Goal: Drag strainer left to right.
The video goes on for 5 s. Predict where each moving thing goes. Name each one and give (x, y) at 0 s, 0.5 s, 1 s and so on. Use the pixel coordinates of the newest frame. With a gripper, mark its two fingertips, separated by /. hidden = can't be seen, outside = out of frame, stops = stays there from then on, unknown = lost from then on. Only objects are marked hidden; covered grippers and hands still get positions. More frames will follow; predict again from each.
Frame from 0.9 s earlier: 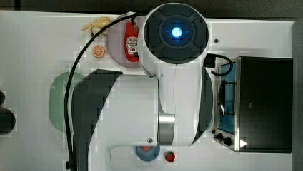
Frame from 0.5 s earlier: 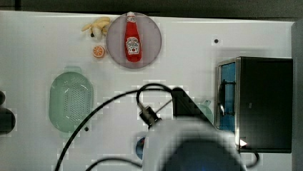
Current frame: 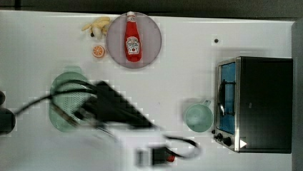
green oval strainer: (71, 102) (71, 102) (71, 102) (71, 102) (71, 102) (76, 103) (86, 103) (114, 104) (140, 103) (151, 101) (162, 102)
gripper: (131, 133)/(100, 106) (64, 125)/(46, 105) (51, 119)/(43, 96) (65, 109)/(64, 89) (87, 111)/(88, 93) (91, 112)/(92, 94) (100, 112)/(101, 93) (122, 110)/(123, 91) (149, 110)/(150, 91) (163, 108)/(164, 90) (174, 109)/(174, 90)

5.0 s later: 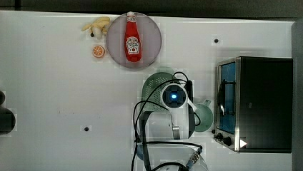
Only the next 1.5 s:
gripper: (175, 109)/(174, 90) (172, 112)/(167, 93) (161, 108)/(152, 83) (163, 126)/(146, 99)

